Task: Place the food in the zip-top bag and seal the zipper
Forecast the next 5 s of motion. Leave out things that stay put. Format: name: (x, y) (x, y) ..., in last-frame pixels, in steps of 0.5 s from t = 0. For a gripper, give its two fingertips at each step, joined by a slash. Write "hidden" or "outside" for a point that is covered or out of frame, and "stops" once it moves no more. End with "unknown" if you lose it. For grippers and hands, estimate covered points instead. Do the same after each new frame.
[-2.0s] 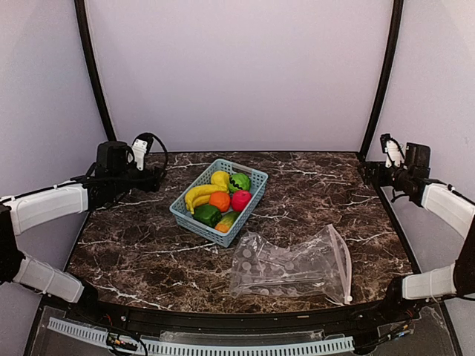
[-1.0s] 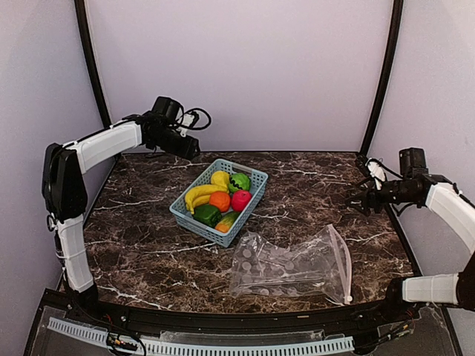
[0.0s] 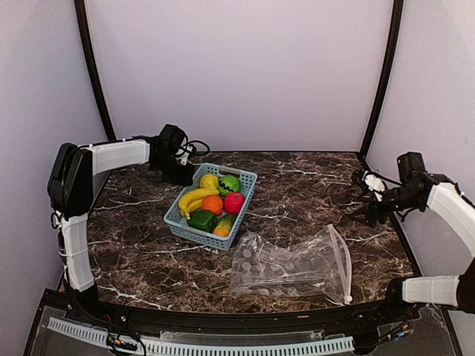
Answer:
light blue plastic basket: (211, 206) (202, 214) stops
clear zip-top bag: (294, 268) (294, 268) (284, 268) (281, 268) (281, 268) (281, 268) (283, 258) (316, 178) (316, 181) (311, 190) (292, 195)
orange: (212, 205) (202, 215) (200, 217) (200, 217) (200, 217) (200, 217) (200, 217) (200, 217) (200, 217) hidden hidden
red apple: (234, 202) (224, 210) (222, 211) (222, 211) hidden (222, 211) stops
yellow banana bunch: (194, 200) (185, 211) (183, 213) (183, 213) (183, 213) (183, 213) (183, 213) (183, 213) (183, 213) hidden hidden
green bell pepper: (202, 221) (191, 231) stops
green and orange mango: (224, 225) (215, 235) stops
yellow pear: (209, 183) (198, 193) (195, 195) (195, 195) hidden hidden hidden hidden hidden hidden hidden
small striped watermelon: (229, 185) (218, 193) (216, 194) (216, 194) (216, 194) (216, 194) (216, 194) (216, 194) (216, 194) hidden hidden
robot's left gripper: (190, 184)/(191, 184) (170, 193)/(184, 195) (173, 178)/(186, 181) (188, 179)/(201, 184) (239, 214)/(247, 227) (235, 219)/(243, 233) (232, 219)/(240, 233) (227, 206)/(236, 220) (225, 206)/(235, 220) (222, 212)/(232, 225) (233, 211)/(245, 221)
robot's right gripper: (351, 217)/(358, 200) (357, 248)/(356, 221) (338, 241)/(334, 212) (330, 237)/(327, 211) (344, 243)/(341, 230) (337, 250)/(333, 245) (321, 238)/(321, 238) (353, 161)/(353, 161) (331, 204)/(331, 201) (318, 219)/(318, 211) (321, 221)/(324, 208)

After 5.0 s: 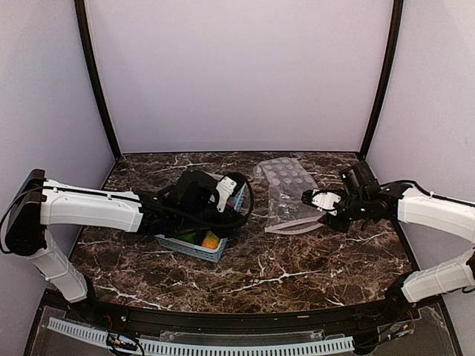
clear zip-top bag: (290, 196) (287, 197) (286, 197) (309, 165) (320, 142) (305, 182) (302, 184) (300, 184) (292, 173) (293, 175) (301, 173)
orange: hidden hidden hidden (200, 217) (200, 217) (200, 217) (200, 217) (201, 212) (233, 175) (291, 174) (294, 175)
robot's left gripper: (234, 211)/(246, 220) (229, 206)/(242, 215) (221, 201)/(235, 210) (195, 207)/(213, 214) (192, 201)/(212, 208) (191, 213)/(214, 221) (189, 213)/(212, 220) (192, 210)/(210, 215) (226, 171)/(243, 178) (281, 172)/(295, 178) (284, 169)/(299, 175)
robot's right gripper: (320, 220)/(324, 208) (309, 226)/(310, 214) (301, 213)/(301, 210) (322, 162)/(322, 161) (338, 137)/(338, 137) (311, 185)/(311, 185) (309, 189)/(309, 189) (308, 192)/(308, 192) (296, 174)/(297, 174) (292, 173)/(292, 173) (299, 165)/(299, 165)

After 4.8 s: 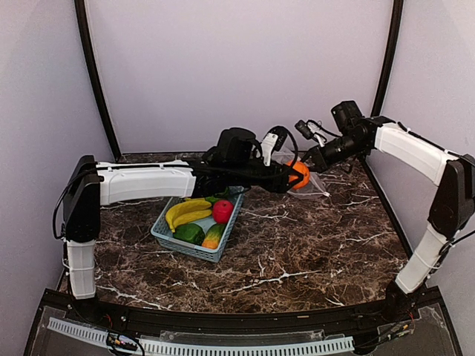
clear zip-top bag: (298, 174) (305, 171) (317, 171) (322, 166) (324, 162) (323, 164) (323, 166) (324, 167) (324, 167) (324, 167) (319, 170)
orange: (296, 175) (290, 174) (287, 167) (323, 185) (340, 193) stops
red apple: (223, 211) (223, 211) (223, 211) (223, 211) (223, 211) (223, 211) (223, 211) (223, 211) (222, 212) (221, 212) (226, 181)
robot's left gripper: (285, 170)/(300, 177) (281, 173)/(297, 179) (277, 166)/(295, 168) (284, 161)/(306, 164) (237, 151)/(262, 162) (188, 193)/(212, 206) (199, 197)/(221, 204) (211, 200)/(234, 199) (211, 208)/(234, 206) (214, 209)/(232, 207) (211, 182)/(229, 182)
robot's right gripper: (297, 168)/(297, 168) (299, 162)/(299, 162) (299, 159)/(299, 159) (315, 151)/(315, 151) (328, 139)/(328, 139) (327, 148)/(327, 148) (327, 150)/(327, 149) (327, 150)/(327, 150) (327, 150)/(327, 150) (327, 150)/(327, 150) (322, 153)/(322, 153)

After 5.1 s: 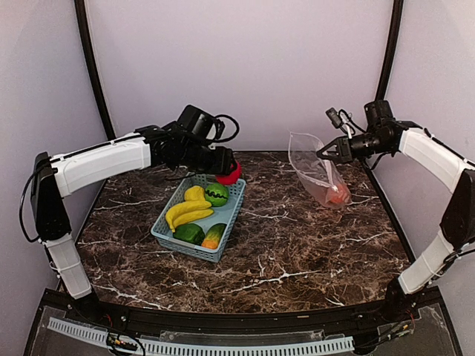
clear zip-top bag: (318, 171) (307, 174) (306, 170) (306, 170) (304, 168) (304, 168) (305, 169) (305, 169) (305, 169) (302, 169) (297, 172)
orange: (337, 194) (325, 195) (320, 194) (320, 194) (320, 194) (320, 194) (320, 194) (320, 194) (320, 194) (318, 193) hidden
red apple: (228, 172) (291, 129) (292, 152) (317, 195) (316, 196) (316, 196) (316, 196) (316, 196) (316, 196) (313, 197) (297, 201)
yellow banana bunch: (186, 214) (186, 214) (186, 214) (186, 214) (186, 214) (186, 214) (187, 214) (189, 212) (197, 201) (227, 142) (282, 119)
green bell pepper: (189, 234) (189, 234) (189, 234) (189, 234) (189, 234) (189, 234) (189, 234) (197, 232) stops
green and orange mango: (213, 237) (213, 237) (213, 237) (213, 237) (213, 237) (213, 237) (214, 236) (222, 233) (226, 231) stops
small striped watermelon: (216, 194) (216, 194) (216, 194) (216, 194) (216, 194) (216, 194) (216, 194) (217, 193) (228, 192) (217, 193) (217, 194)
robot's left gripper: (219, 167)/(236, 167) (277, 125)/(292, 129) (282, 146)/(298, 151) (282, 142)/(305, 150) (234, 138)/(260, 153) (177, 186)/(196, 194) (187, 195)/(199, 204) (191, 203)/(198, 210) (198, 191)/(204, 196) (221, 128)/(229, 133) (271, 100)/(279, 105)
robot's right gripper: (318, 155)/(318, 154) (308, 154)/(309, 154) (308, 150)/(308, 150) (308, 150)/(308, 150) (308, 150)/(308, 150) (308, 150)/(308, 150) (309, 152)/(310, 152) (309, 152)/(310, 152) (310, 152)/(310, 152) (307, 150)/(307, 150) (303, 145)/(303, 145)

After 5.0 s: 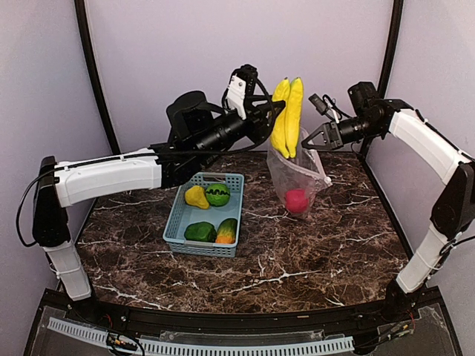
clear zip-top bag: (296, 173) (296, 175) (298, 173) (300, 170) (304, 165) (304, 169) (302, 171) (301, 172) stops
yellow banana bunch: (286, 117) (295, 123) (293, 151) (289, 185) (289, 187) (290, 189) (288, 189) stops
green bell pepper: (200, 232) (200, 232) (200, 232) (200, 232) (200, 232) (200, 232) (200, 232) (201, 228) (203, 220) (255, 159) (303, 137)
robot's left gripper: (275, 98)/(283, 104) (288, 107)/(297, 114) (277, 114)/(292, 124) (276, 114)/(304, 135) (223, 110)/(257, 130) (190, 193)/(218, 209) (186, 219)/(214, 230) (187, 228)/(214, 238) (192, 212)/(216, 221) (252, 147)/(274, 162) (288, 125)/(313, 139)
robot's right gripper: (303, 145)/(303, 145) (304, 146)/(304, 146) (308, 143)/(308, 143) (308, 141)/(308, 141) (318, 136)/(318, 136) (318, 142)/(318, 142) (313, 147)/(313, 147) (313, 147)/(313, 147) (312, 148)/(313, 148) (308, 145)/(309, 145) (305, 143)/(305, 143)

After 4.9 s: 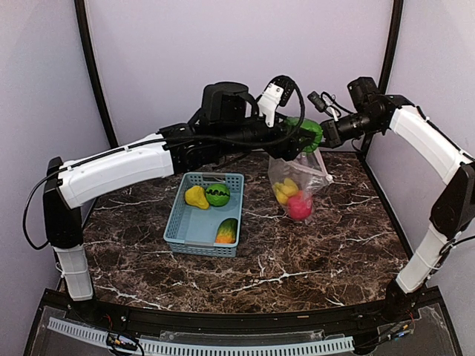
clear zip-top bag: (298, 174) (301, 176) (304, 179) (303, 176) (303, 178) (304, 178) (304, 179) (303, 179) (301, 180) stops
orange: (298, 200) (302, 202) (314, 211) hidden hidden hidden hidden hidden hidden hidden (312, 213)
red apple: (298, 208) (304, 211) (309, 216) (300, 215) (297, 215) (297, 216) (296, 216) (296, 217) (297, 217) (300, 218) (304, 218)
yellow banana bunch: (286, 192) (290, 195) (292, 205) (287, 205) (286, 202) (286, 203) (286, 203) (285, 204) (285, 206) (287, 207) (289, 209)
green bell pepper: (304, 134) (298, 147) (295, 185) (284, 186) (283, 187) (283, 187) (283, 187) (283, 188) (282, 189) (284, 191) (285, 193)
green and orange mango: (226, 231) (226, 231) (226, 231) (226, 231) (226, 231) (226, 231) (225, 231) (222, 203) (241, 147) (265, 162) (289, 177)
robot's left gripper: (290, 122)/(313, 137) (282, 137)/(307, 149) (277, 126)/(308, 140) (237, 150)/(267, 168) (208, 206)/(235, 211) (208, 225)/(231, 228) (217, 237)/(237, 239) (208, 219)/(225, 223) (246, 141)/(261, 144) (299, 130)/(314, 136) (288, 126)/(315, 135)
robot's right gripper: (305, 142)/(305, 142) (311, 143)/(311, 143) (313, 141)/(313, 141) (319, 141)/(319, 141) (322, 148)/(323, 148) (323, 147)/(323, 147) (322, 148)/(323, 148) (321, 149)/(322, 149) (314, 146)/(314, 146) (312, 142)/(313, 142) (312, 143)/(312, 143)

